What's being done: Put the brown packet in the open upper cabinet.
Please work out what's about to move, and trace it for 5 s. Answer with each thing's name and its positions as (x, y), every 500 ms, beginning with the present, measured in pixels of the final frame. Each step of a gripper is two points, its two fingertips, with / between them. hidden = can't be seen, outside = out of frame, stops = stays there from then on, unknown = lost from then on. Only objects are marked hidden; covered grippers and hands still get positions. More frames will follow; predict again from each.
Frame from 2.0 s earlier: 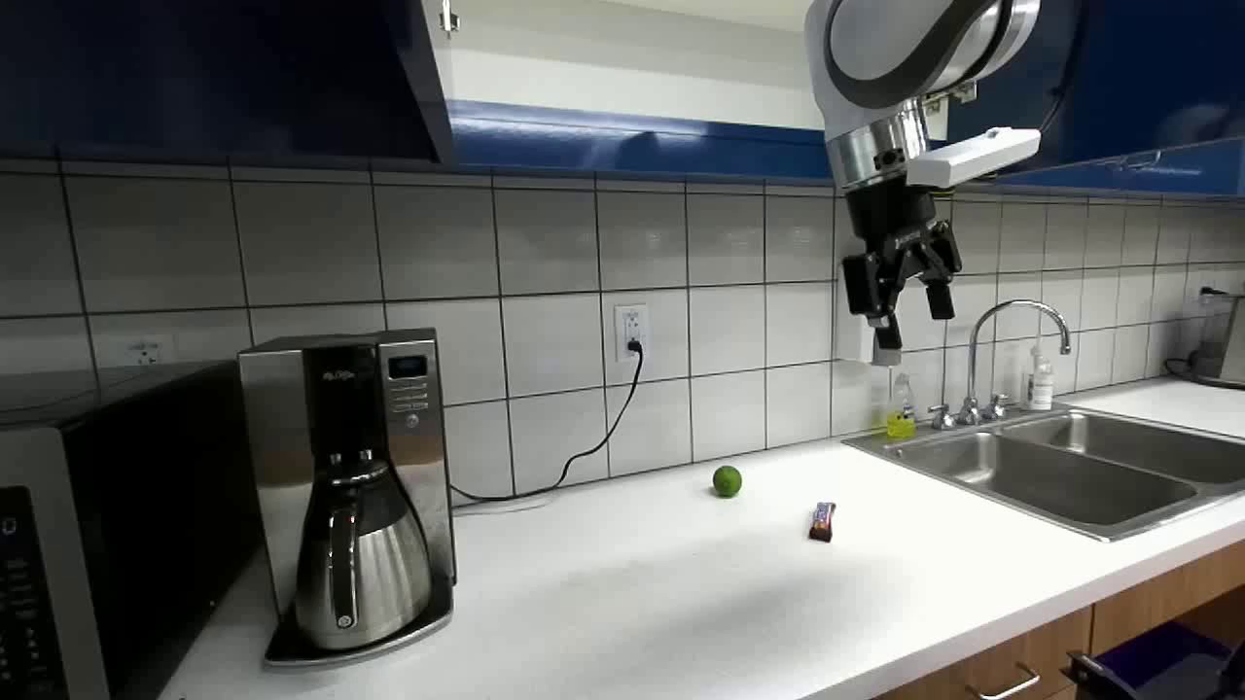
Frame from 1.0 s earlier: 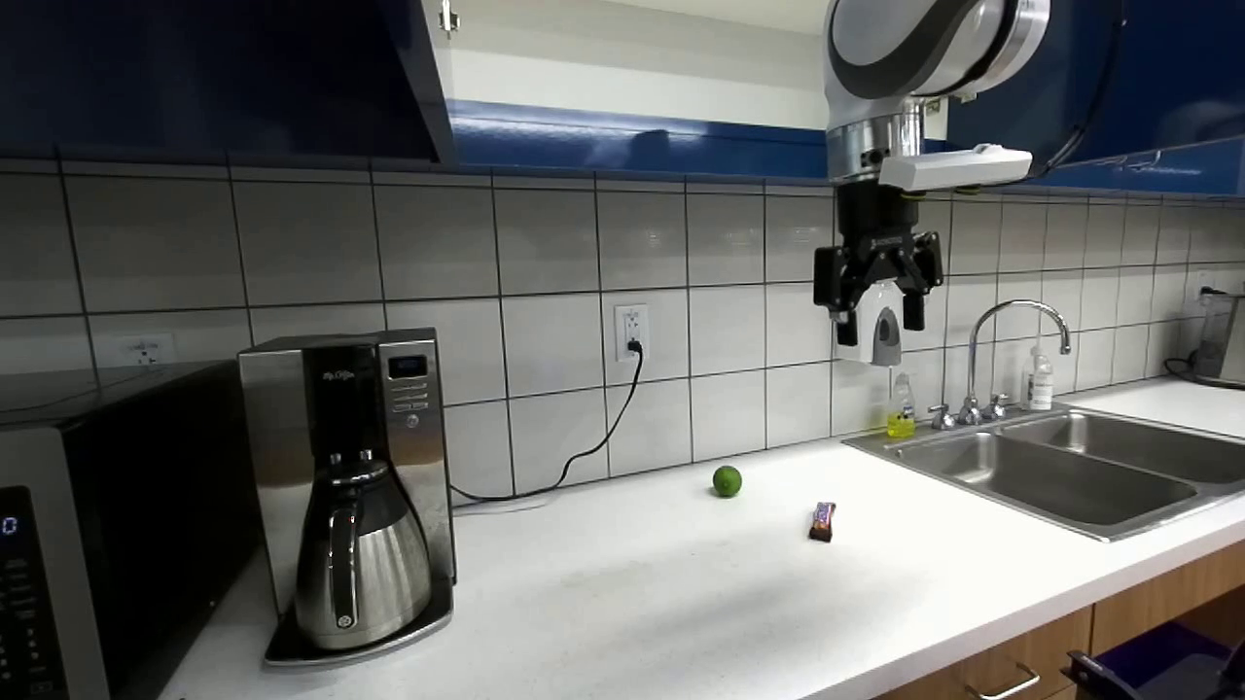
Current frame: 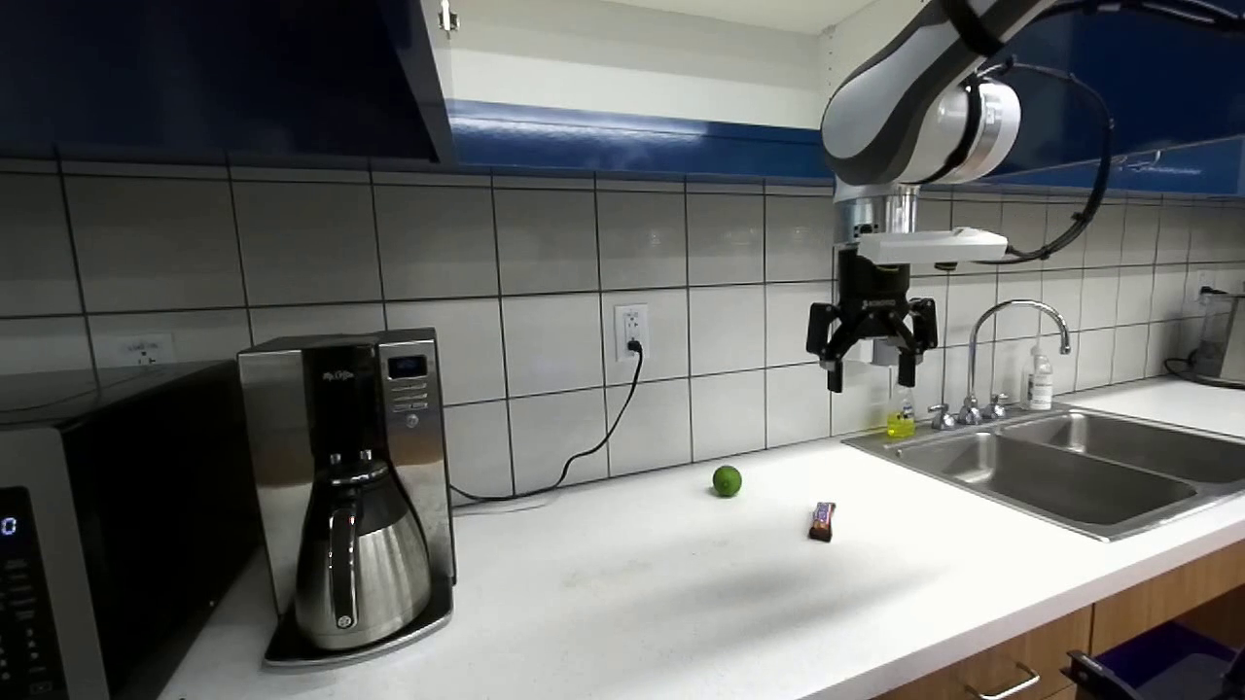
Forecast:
gripper: (902, 385)/(839, 391) (893, 422)/(831, 427) (882, 449)/(823, 454) (868, 466)/(813, 471) (857, 477)/(804, 482) (852, 479)/(801, 485) (852, 480)/(801, 485) (854, 492)/(798, 489) (852, 496)/(797, 490) (853, 505)/(799, 499) (852, 510)/(799, 505)

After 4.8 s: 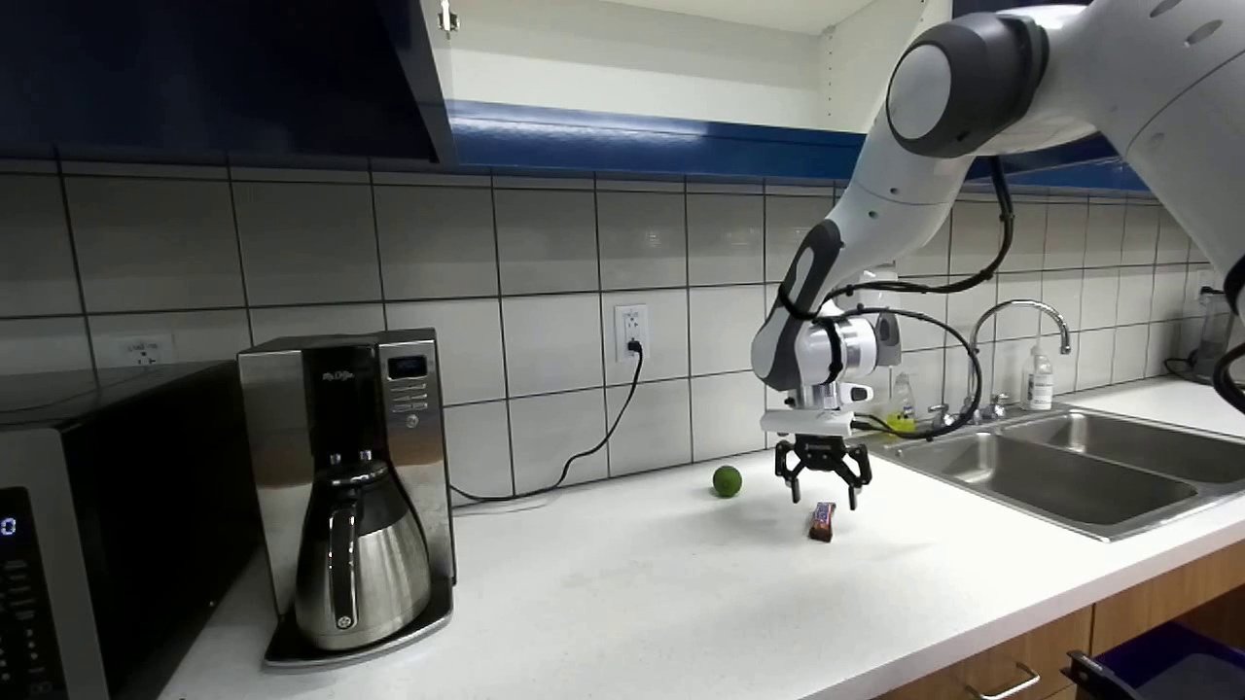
brown candy bar packet: (823, 521) (823, 521) (818, 520) (813, 519) (812, 516) (813, 499) (812, 493) (818, 503) (826, 488) (827, 431) (827, 367)
gripper: (853, 508)/(800, 504) (850, 514)/(798, 510) (842, 519)/(802, 516) (829, 521)/(814, 520) (827, 520)/(812, 519) (824, 497)/(809, 499) (817, 490)/(803, 493) (819, 500)/(804, 503) (825, 483)/(809, 486) (827, 430)/(811, 433) (830, 357)/(813, 358)

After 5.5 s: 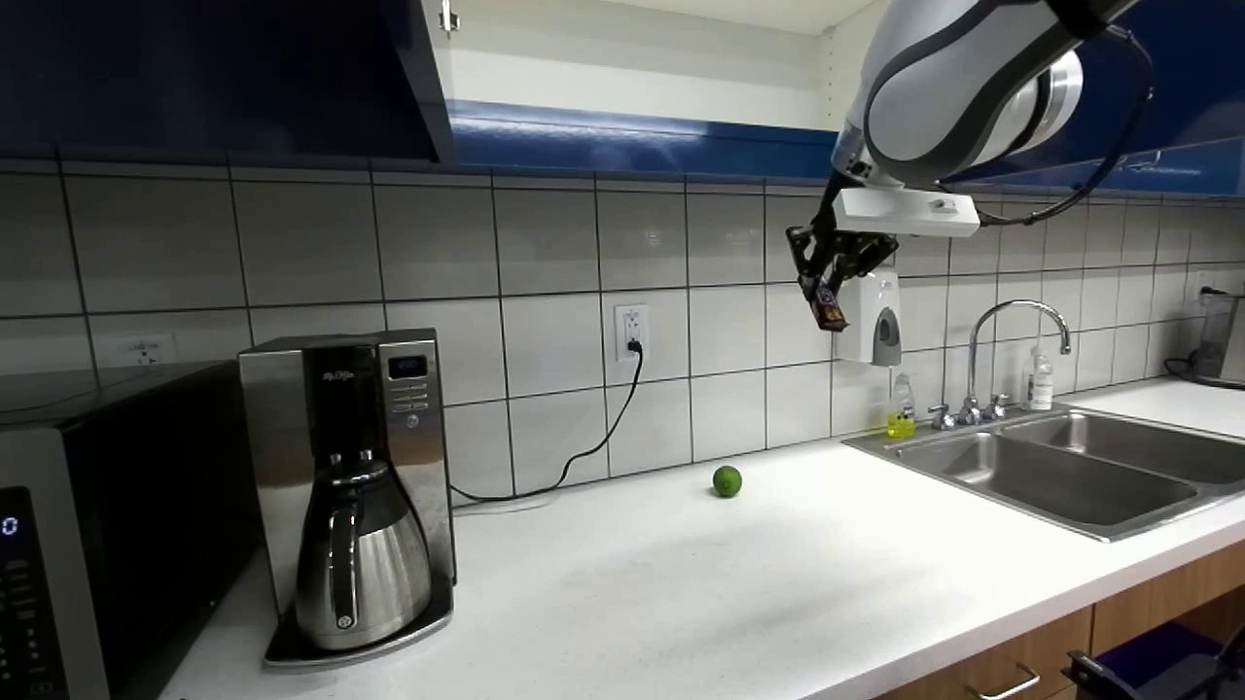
brown candy bar packet: (827, 307) (838, 245) (828, 190) (810, 147) (790, 111) (775, 89) (760, 80) (743, 77) (726, 83) (712, 107) (708, 121)
gripper: (826, 297)/(808, 297) (840, 236)/(822, 236) (834, 178)/(816, 179) (804, 125)/(786, 127) (789, 95)/(771, 98) (775, 73)/(758, 75) (761, 66)/(744, 67) (748, 59)/(732, 59) (733, 76)/(717, 75) (715, 101)/(700, 101) (723, 117)/(688, 116)

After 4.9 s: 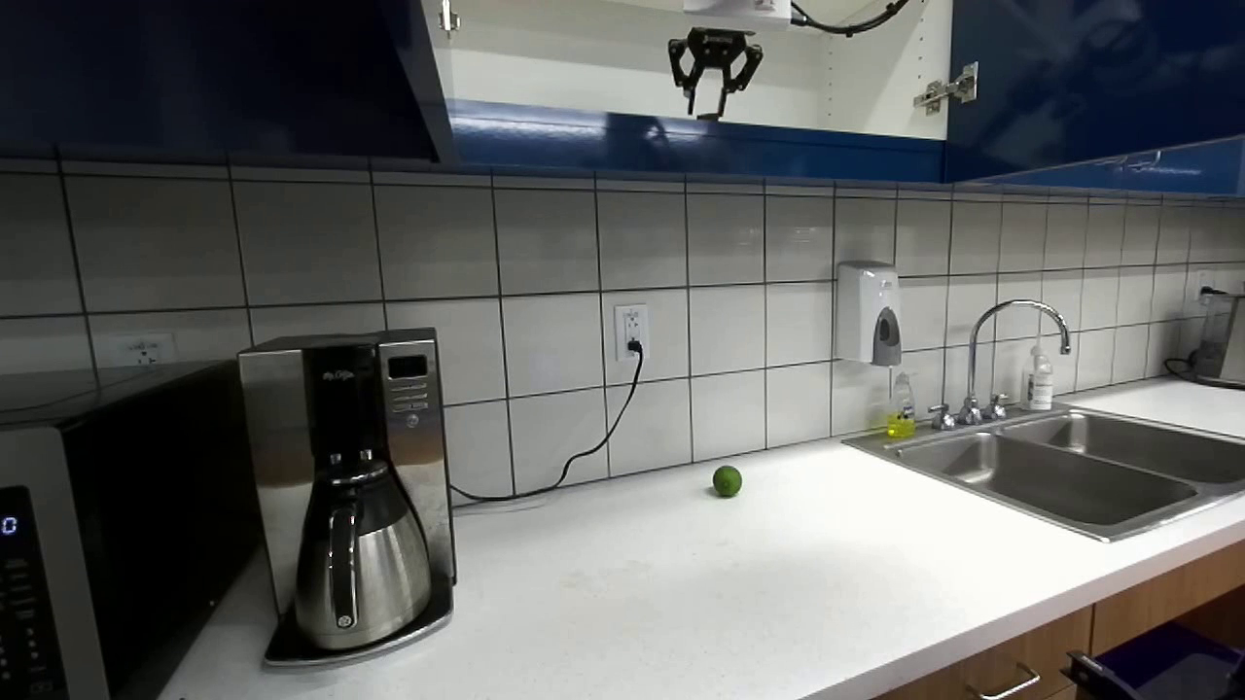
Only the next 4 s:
gripper: (719, 113)/(692, 112) (732, 117)/(679, 115) (743, 116)/(690, 114) (754, 106)/(700, 103) (763, 96)/(707, 90) (790, 112)/(730, 109) (820, 198)/(761, 207) (838, 305)/(788, 327) (842, 401)/(797, 428)

